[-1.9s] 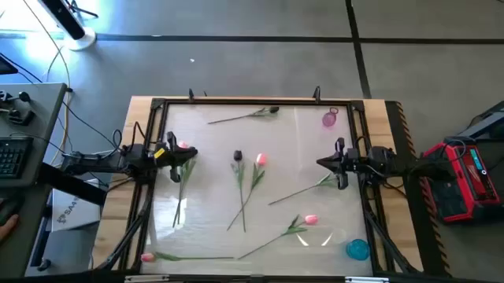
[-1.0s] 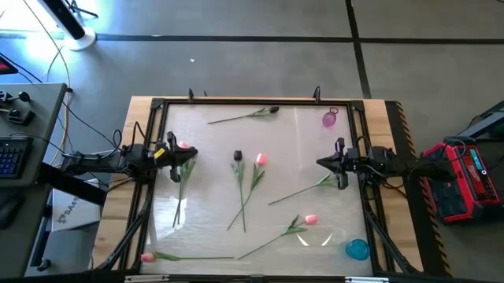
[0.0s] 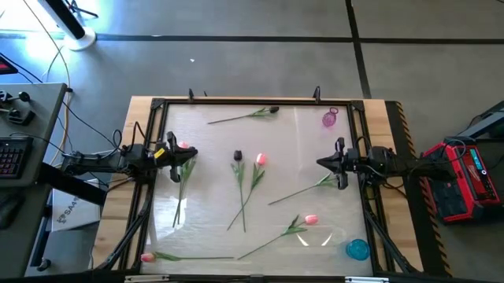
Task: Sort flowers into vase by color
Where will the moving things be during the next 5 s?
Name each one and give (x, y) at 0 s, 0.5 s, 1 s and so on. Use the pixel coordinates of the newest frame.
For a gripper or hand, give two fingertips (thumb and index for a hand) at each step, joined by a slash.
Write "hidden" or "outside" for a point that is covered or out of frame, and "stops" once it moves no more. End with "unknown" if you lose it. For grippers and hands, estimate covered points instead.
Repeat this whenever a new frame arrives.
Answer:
robot's left gripper: (198, 152)/(198, 152) (196, 149)/(196, 149) (193, 139)/(193, 139) (206, 133)/(206, 133) (235, 133)/(235, 133) (247, 133)/(247, 133) (258, 129)/(258, 129) stops
robot's right gripper: (317, 161)/(317, 161) (326, 152)/(326, 152) (339, 131)/(339, 131) (320, 130)/(320, 130) (306, 140)/(306, 140) (293, 151)/(294, 151) (295, 176)/(302, 177) (310, 189)/(314, 191) (312, 188)/(315, 190) (314, 184)/(317, 186) (313, 183)/(314, 183)

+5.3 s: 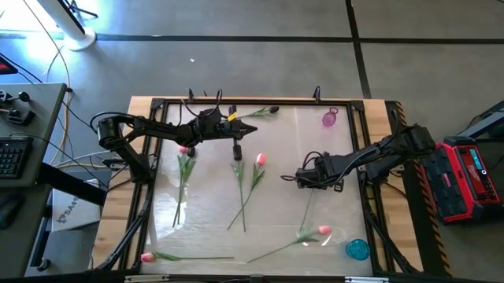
black tulip: (313, 187) (312, 176) (312, 160) (312, 144) (311, 129) (314, 117) (340, 97) (344, 87) (328, 77) (325, 70) (336, 72)
robot's right gripper: (313, 183)/(314, 183) (311, 171)/(312, 171) (308, 152)/(309, 152) (311, 132)/(311, 132) (311, 128)/(311, 128) (305, 119)/(305, 119) (344, 97)/(344, 97) (356, 90)/(356, 90) (312, 80)/(312, 80) (330, 67)/(330, 67) (351, 75)/(351, 75)

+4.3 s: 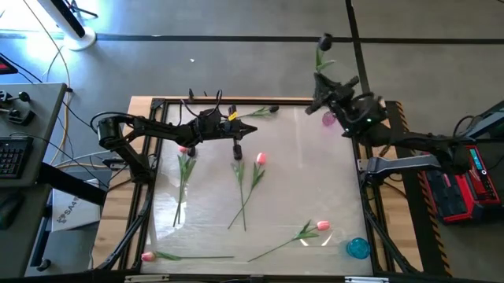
black tulip: (321, 69) (332, 71) (342, 74) (351, 75) (355, 73) (355, 73) (354, 72) (349, 74) (346, 81) (344, 87) (344, 87)
robot's left gripper: (258, 129)/(258, 129) (257, 130)/(257, 130) (258, 129)/(258, 129) (258, 129)/(258, 129) (258, 129)/(258, 129) (258, 129)/(258, 129) (257, 130)/(257, 130) (258, 129)/(258, 129) (256, 123)/(256, 123) (249, 116)/(250, 120) (243, 127)/(245, 131)
robot's right gripper: (317, 72)/(317, 72) (346, 71)/(346, 71) (348, 78)/(348, 78) (350, 76)/(350, 76) (353, 73)/(354, 73) (353, 73)/(353, 73) (352, 73)/(352, 73) (346, 76)/(346, 76) (340, 81)/(348, 81) (332, 89)/(343, 89) (294, 120)/(301, 116)

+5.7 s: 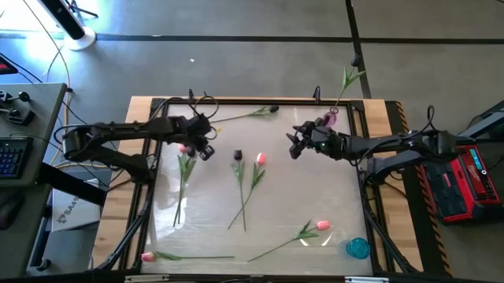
pink tulip: (181, 179) (181, 179) (179, 176) (175, 172) (184, 163) (200, 151) (216, 139) (227, 138) (238, 137) (249, 135) (246, 138)
black tulip: (184, 183) (184, 183) (180, 182) (176, 180) (177, 180) (182, 180) (186, 181) (199, 178) (213, 176) (226, 174) (225, 173)
robot's left gripper: (203, 141)/(205, 143) (182, 151)/(184, 153) (185, 152)/(187, 153) (184, 151)/(187, 152) (186, 146)/(186, 146) (200, 131)/(200, 131) (234, 124)/(234, 124) (256, 126)/(256, 126) (259, 122)/(259, 122) (257, 120)/(257, 120) (255, 125)/(255, 125)
robot's right gripper: (287, 134)/(292, 128) (283, 137)/(288, 130) (282, 133)/(288, 126) (284, 136)/(289, 130) (284, 137)/(290, 130) (283, 136)/(288, 130) (274, 143)/(277, 136) (270, 147)/(272, 139) (268, 144)/(270, 136) (255, 147)/(256, 138) (247, 138)/(248, 132)

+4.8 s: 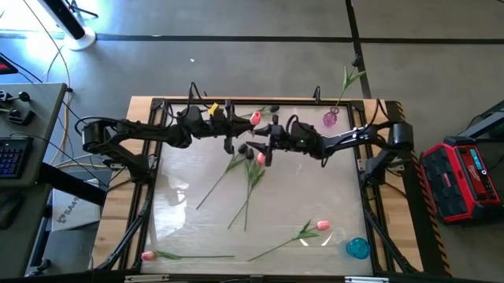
pink tulip: (247, 138) (245, 138) (245, 138) (248, 136) (264, 121) (288, 106) (332, 88) (339, 85) (346, 82) (346, 90) (343, 87)
black tulip: (225, 173) (225, 173) (225, 173) (227, 168) (234, 147) (234, 141) stops
hand on the right: outside outside (432, 203)/(432, 212) (389, 74)/(387, 80) (432, 13)/(435, 19) outside outside outside outside outside outside
robot's left gripper: (256, 124)/(256, 124) (255, 125)/(255, 125) (255, 124)/(255, 124) (255, 122)/(255, 123) (254, 125)/(254, 131) (250, 125)/(251, 132) stops
robot's right gripper: (247, 141)/(249, 132) (248, 134)/(249, 129) (247, 134)/(250, 126) (248, 132)/(248, 131) (266, 115)/(266, 115) (289, 103)/(289, 103) (330, 83)/(330, 83) (345, 82)/(345, 82) (345, 81)/(345, 81) (343, 83)/(351, 82) (338, 85)/(348, 83)

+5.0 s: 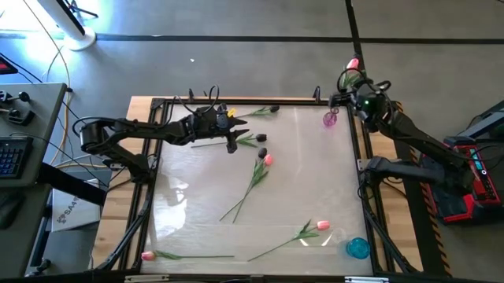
robot's left gripper: (248, 124)/(249, 130) (248, 129)/(250, 134) (248, 135)/(249, 140) (250, 147)/(251, 153) (253, 166)/(254, 172) (256, 178)/(258, 184) (254, 186)/(256, 191) (257, 158)/(260, 163) (254, 146)/(257, 151) (255, 135)/(257, 139) (259, 115)/(262, 118)
robot's right gripper: (338, 85)/(348, 83) (320, 100)/(329, 96) (304, 136)/(312, 131) (293, 159)/(299, 153) (291, 178)/(296, 172) (294, 194)/(298, 186) (293, 189)/(297, 180) (292, 172)/(296, 162) (290, 144)/(296, 135) (285, 124)/(292, 117) (287, 122)/(292, 115)

